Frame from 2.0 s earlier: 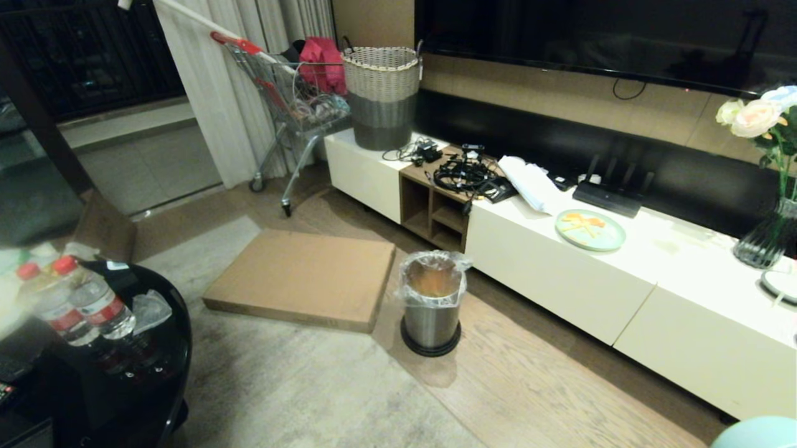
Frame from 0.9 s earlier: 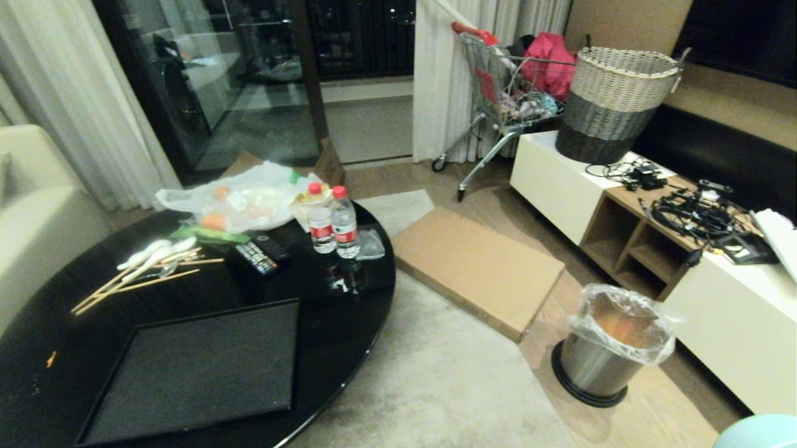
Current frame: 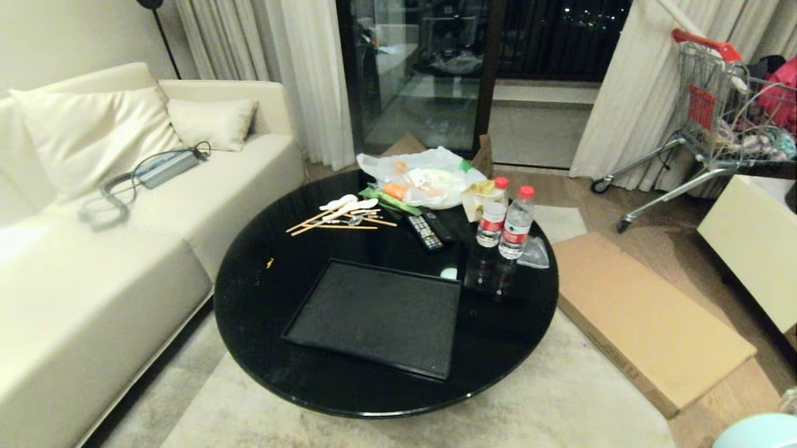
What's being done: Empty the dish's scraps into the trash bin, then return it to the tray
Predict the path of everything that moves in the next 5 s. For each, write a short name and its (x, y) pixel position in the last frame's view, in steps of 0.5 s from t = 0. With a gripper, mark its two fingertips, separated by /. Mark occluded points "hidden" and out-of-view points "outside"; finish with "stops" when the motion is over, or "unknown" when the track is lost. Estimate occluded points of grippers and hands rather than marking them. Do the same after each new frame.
light blue bowl: (762, 434) (762, 434) (762, 434) (762, 434) (762, 434) (758, 430) (723, 406) (580, 354) (460, 315) (408, 315) (407, 340)
robot's right gripper: outside outside outside outside outside outside (765, 379)/(767, 378) (605, 313)/(606, 311) (474, 288)/(476, 287) (439, 306)/(441, 306) (436, 339)/(438, 339)

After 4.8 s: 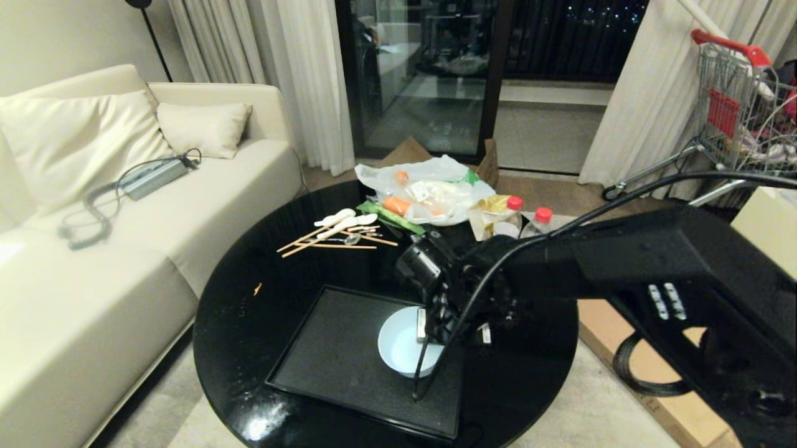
robot's right gripper: (443, 336)/(445, 336) (429, 338)/(431, 338) (430, 345)/(432, 345) (428, 347)/(432, 348) (418, 338)/(451, 342) (418, 303)/(466, 308) (455, 283)/(514, 283) (574, 304)/(582, 303) (712, 325)/(714, 325) outside outside

